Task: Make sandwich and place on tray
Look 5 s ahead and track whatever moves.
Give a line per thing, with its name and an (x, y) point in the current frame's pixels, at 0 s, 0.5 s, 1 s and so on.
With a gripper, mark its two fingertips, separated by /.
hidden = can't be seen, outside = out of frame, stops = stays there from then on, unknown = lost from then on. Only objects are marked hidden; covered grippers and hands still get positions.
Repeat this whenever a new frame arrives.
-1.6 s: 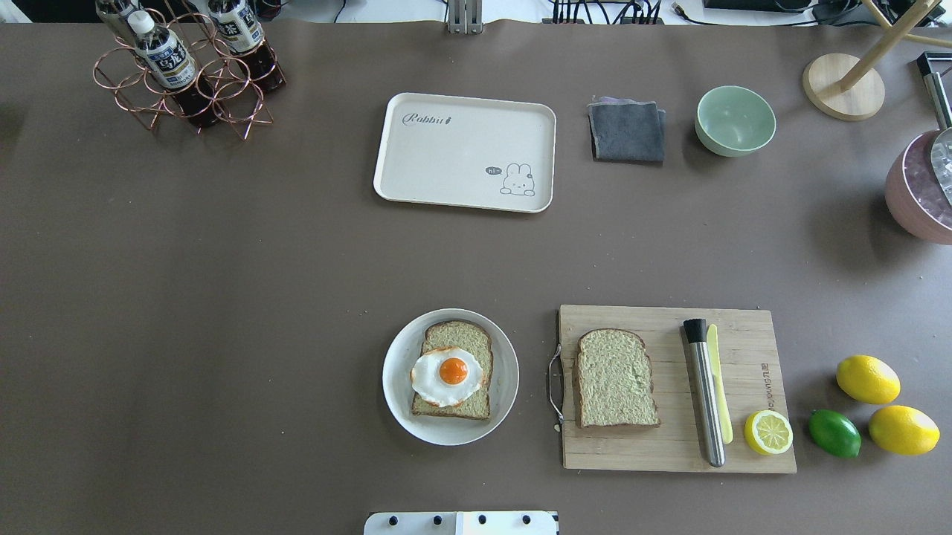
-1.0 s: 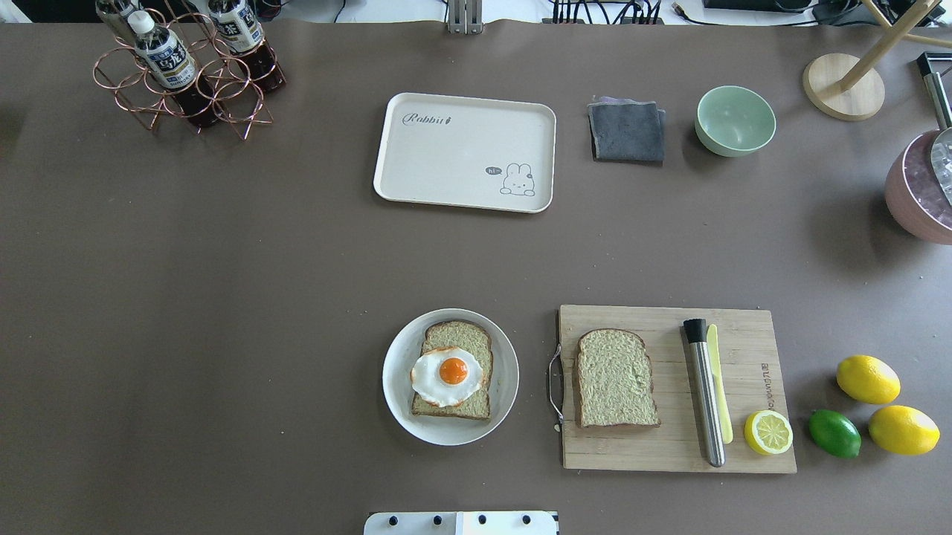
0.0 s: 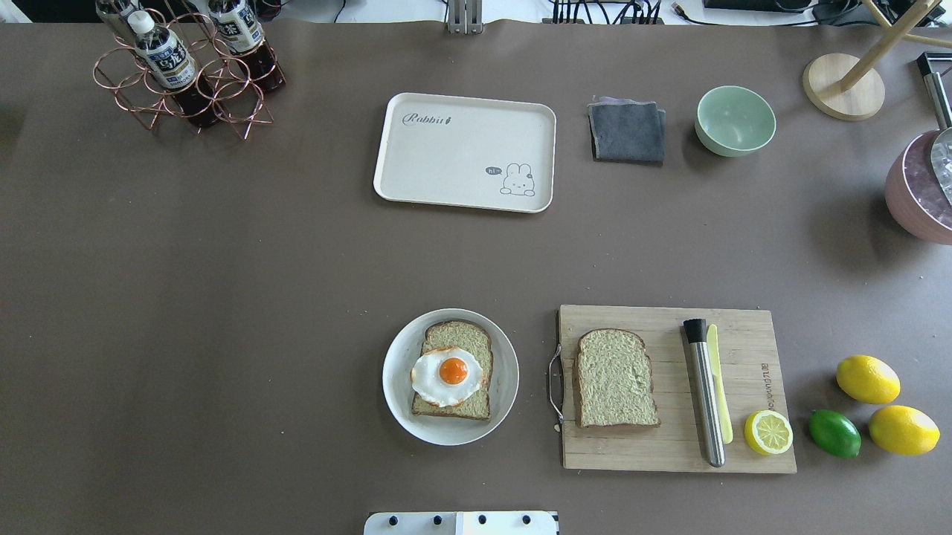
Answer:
robot's left gripper: outside outside outside outside outside outside outside (45, 163)/(93, 173) (132, 180)/(185, 183) (149, 177)/(201, 181) (152, 174)/(204, 178)
robot's right gripper: outside outside outside outside outside outside (883, 179)/(933, 163) (740, 207)/(791, 201) (658, 306)/(714, 307) (648, 389)/(700, 390) (642, 414)/(683, 414)

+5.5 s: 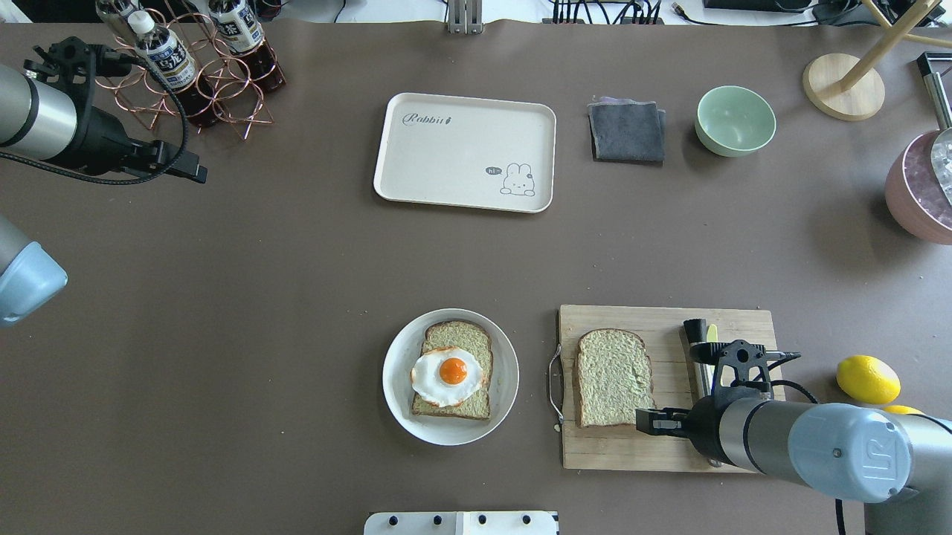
bread slice: (616, 379) (613, 379) (610, 379) (573, 359) (532, 347) (491, 355) (464, 370) (451, 365) stops
robot's left gripper: (152, 172)/(205, 176) (153, 171)/(205, 175) (155, 169)/(208, 174) (155, 169)/(208, 174) (155, 171)/(208, 176) (157, 173)/(209, 178) (158, 174)/(210, 179) (162, 174)/(214, 179) (167, 174)/(220, 179) stops
robot's right gripper: (637, 418)/(673, 418) (634, 418)/(654, 418) (638, 412)/(644, 413) (621, 390)/(628, 391) (544, 376)/(548, 377) (491, 409)/(496, 410) (474, 411)/(478, 412) (472, 399)/(477, 400) (476, 394)/(481, 395) (464, 393)/(503, 398) (479, 352)/(538, 359)

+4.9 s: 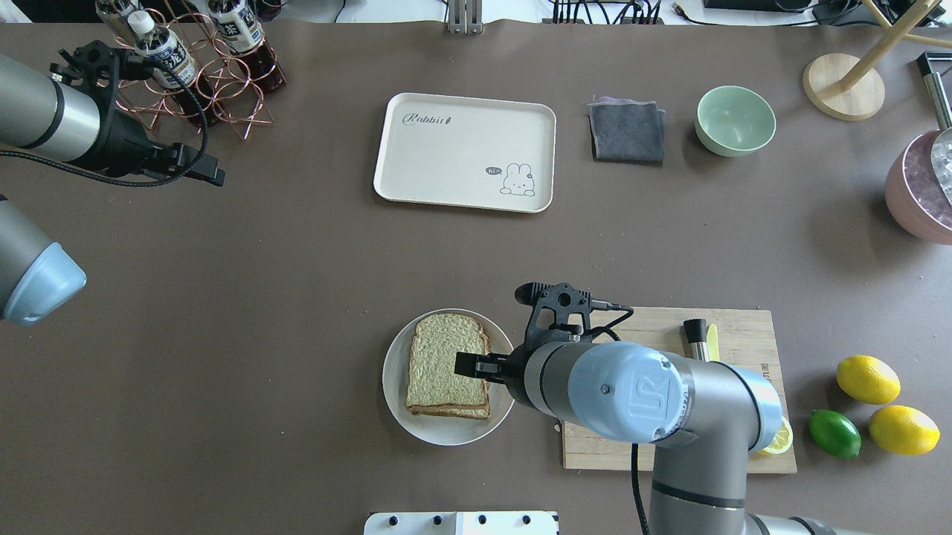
bread slice: (448, 363) (448, 363) (448, 363) (448, 363) (448, 363) (448, 363) (448, 363) (448, 361) (451, 353) (453, 345) (448, 246)
bread slice: (452, 370) (452, 370) (452, 370) (452, 370) (452, 370) (452, 370) (452, 370) (452, 369) (454, 361) (455, 352) (450, 255)
round white plate: (451, 377) (451, 377) (451, 377) (451, 377) (451, 377) (451, 377) (451, 377) (451, 376) (452, 367) (453, 359) (448, 260)
robot's left gripper: (170, 175)/(222, 180) (185, 186)/(237, 188) (225, 214)/(278, 212) (288, 266)/(341, 260) (347, 342)/(399, 337) (378, 361)/(399, 359) (384, 373)/(398, 373) (383, 377)/(397, 376) (390, 375)/(392, 375) (392, 325)/(393, 325) (385, 237)/(387, 236)
robot's right gripper: (471, 364)/(530, 371) (543, 283)/(603, 285) (682, 201)/(742, 188) (836, 164)/(894, 141) (935, 179)/outside (950, 178)/outside stops

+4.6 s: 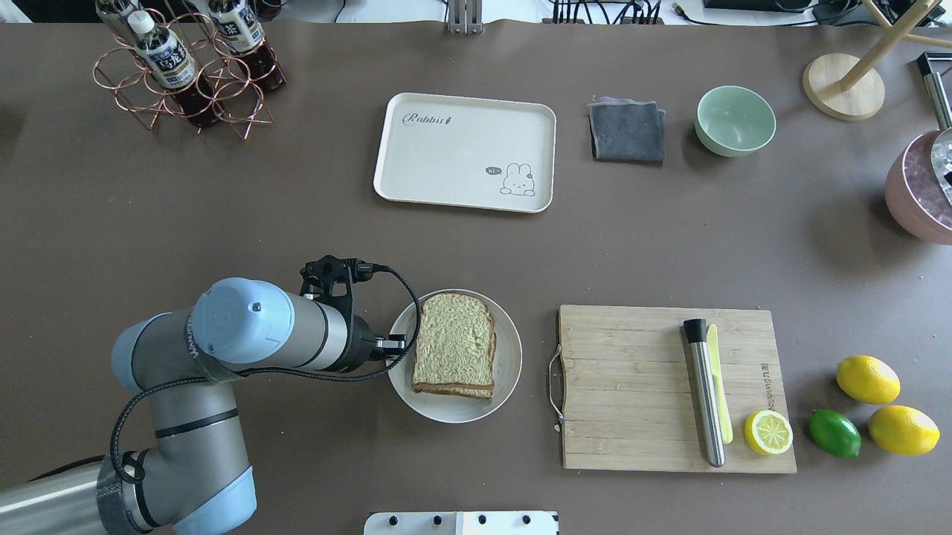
bread slice: (454, 343) (447, 220) (449, 155) (461, 144) (473, 133) (474, 131) (470, 134) (464, 136) stops
bread slice: (455, 351) (448, 229) (451, 164) (462, 153) (474, 143) (474, 142) (472, 144) stops
round white plate: (454, 357) (447, 234) (449, 168) (460, 157) (471, 146) stops
robot's left gripper: (391, 308)/(393, 308) (385, 217)/(386, 216) (392, 145)/(394, 144) (409, 132)/(411, 131) (418, 145)/(420, 145) (417, 149)/(419, 149) (412, 147)/(420, 145) (386, 134)/(433, 126) (290, 137)/(340, 126) (124, 167)/(180, 167) outside

